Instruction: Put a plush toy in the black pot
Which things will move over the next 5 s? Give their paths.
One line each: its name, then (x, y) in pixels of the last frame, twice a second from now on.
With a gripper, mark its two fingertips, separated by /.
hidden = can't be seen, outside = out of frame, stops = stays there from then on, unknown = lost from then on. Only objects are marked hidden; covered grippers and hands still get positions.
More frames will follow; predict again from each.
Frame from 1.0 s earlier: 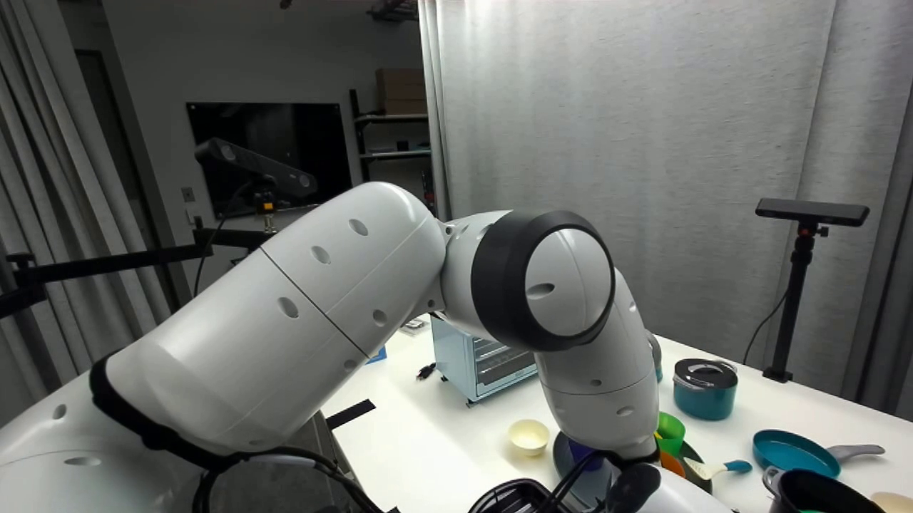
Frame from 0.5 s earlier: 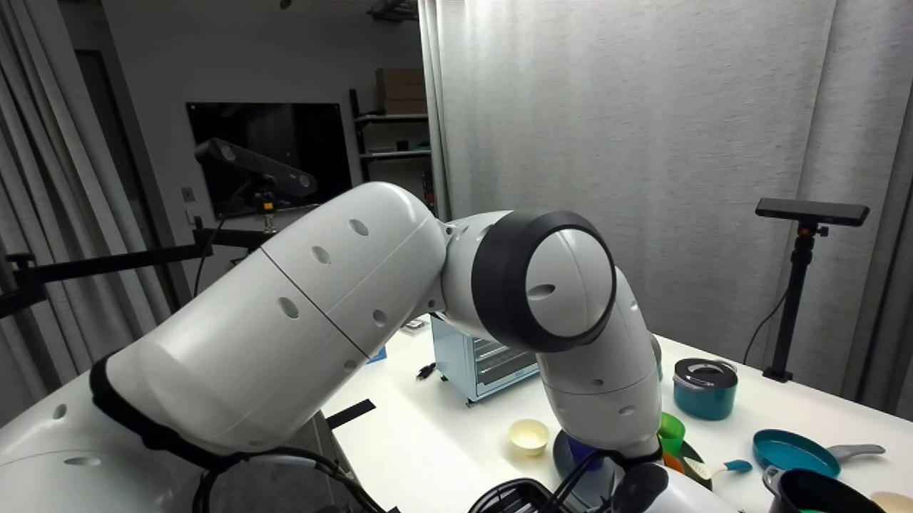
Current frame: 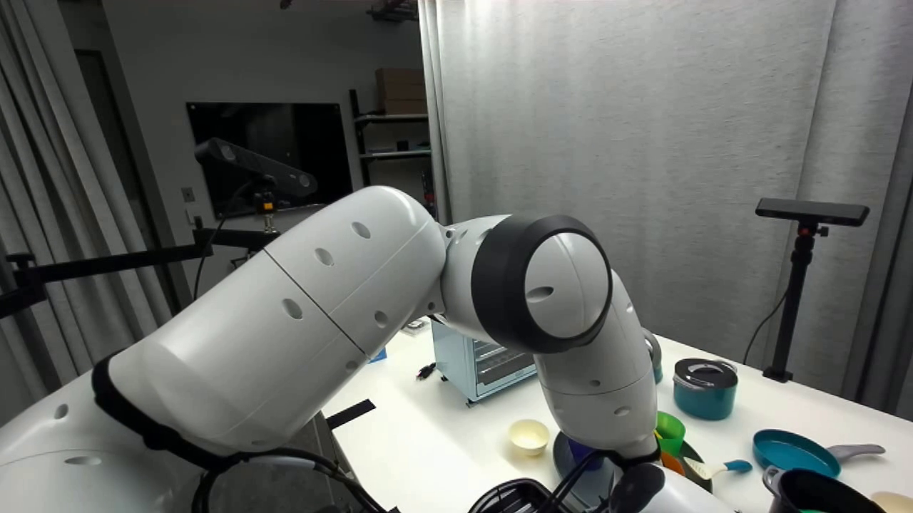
gripper: outside outside outside outside outside outside outside outside/(879, 504) outside/(871, 501) stops

